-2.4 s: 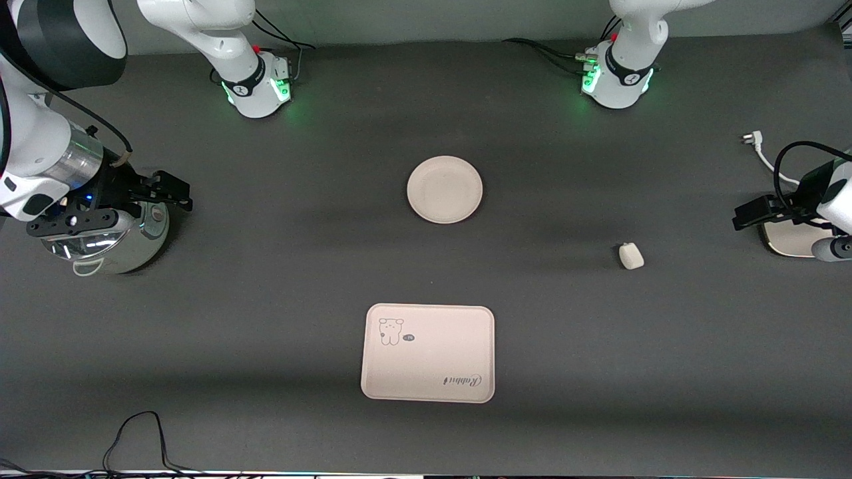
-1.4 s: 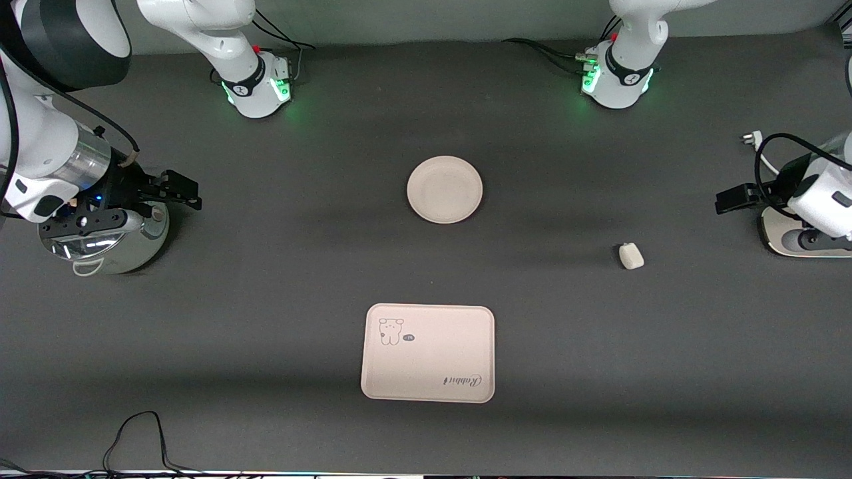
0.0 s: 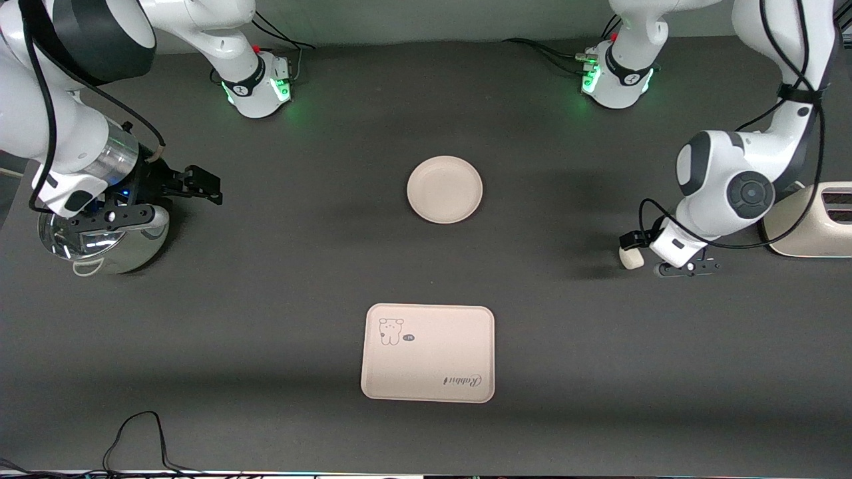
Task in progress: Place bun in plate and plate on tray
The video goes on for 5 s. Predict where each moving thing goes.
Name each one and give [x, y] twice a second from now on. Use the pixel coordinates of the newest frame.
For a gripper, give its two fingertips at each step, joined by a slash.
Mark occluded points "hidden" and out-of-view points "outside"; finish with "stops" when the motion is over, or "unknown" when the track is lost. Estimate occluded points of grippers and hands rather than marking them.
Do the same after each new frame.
small white bun: [631, 255] [631, 255] [631, 256] [631, 259] [637, 248] [647, 229] [652, 218] hidden hidden hidden hidden
robot's left gripper: [626, 247]/[663, 244] [614, 249]/[648, 247] [610, 248]/[642, 246] [619, 249]/[628, 248] [631, 249]/[635, 249] [656, 226]/[661, 226] [597, 191]/[603, 191] [475, 167]/[480, 166] [435, 178]/[439, 177] [436, 169]/[439, 168] [428, 173]/[450, 169]
robot's right gripper: [173, 206]/[219, 200] [174, 206]/[220, 200] [179, 208]/[224, 201] [189, 208]/[234, 200] [189, 209]/[234, 201] [192, 210]/[237, 201] [193, 210]/[238, 202] [193, 210]/[238, 202] [193, 210]/[238, 202] [202, 207]/[246, 199] [244, 208]/[286, 196]

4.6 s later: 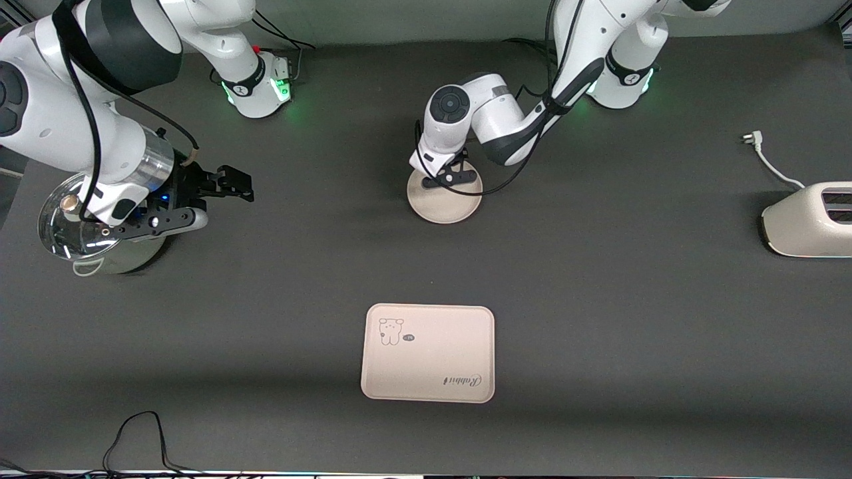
small white bun: hidden hidden [462, 177] [462, 177] [462, 177] [465, 182] [468, 187] [471, 193] [468, 226] [461, 287] [455, 346]
round beige plate: [445, 189] [445, 189] [445, 189] [445, 189] [445, 189] [447, 192] [449, 195] [451, 198] [445, 232] [434, 292] [428, 350]
robot's left gripper: [436, 169]/[440, 168] [425, 175]/[453, 170] [471, 205]/[508, 194] [579, 234]/[624, 223] [701, 224]/[754, 218] [752, 212]/[811, 204] [722, 219]/[778, 216] [713, 221]/[768, 219] [711, 223]/[765, 221] [703, 223]/[758, 223] [699, 224]/[753, 225]
robot's right gripper: [207, 207]/[250, 197] [264, 208]/[306, 196] [335, 197]/[375, 186] [371, 200]/[406, 191] [382, 200]/[414, 192] [397, 199]/[426, 193] [407, 199]/[417, 196] [413, 202]/[414, 202] [409, 225]/[410, 225] [387, 296]/[388, 295] [386, 351]/[388, 351]

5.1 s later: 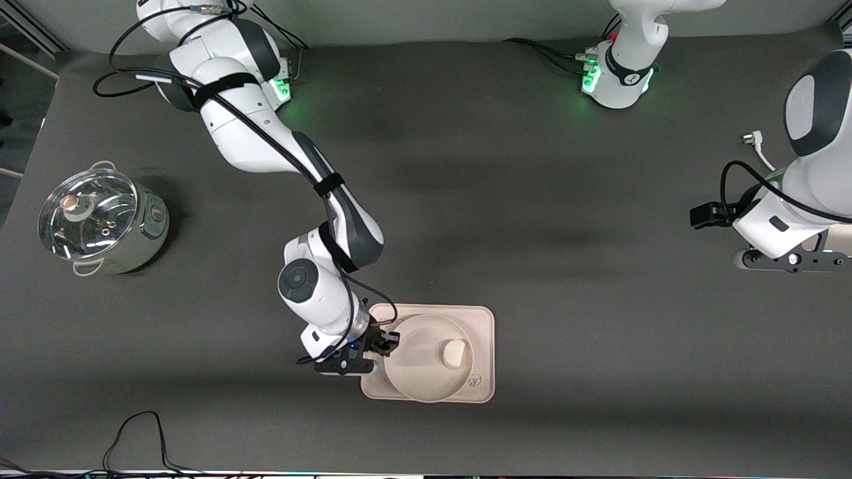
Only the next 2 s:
robot's left gripper: [699, 224]/[753, 225] [698, 225]/[752, 225] [698, 225]/[753, 226] [702, 226]/[757, 227] [722, 228]/[780, 227]
robot's right gripper: [385, 353]/[387, 353] [376, 359]/[397, 359] [329, 342]/[371, 338] [221, 275]/[266, 269] [186, 251]/[232, 246]

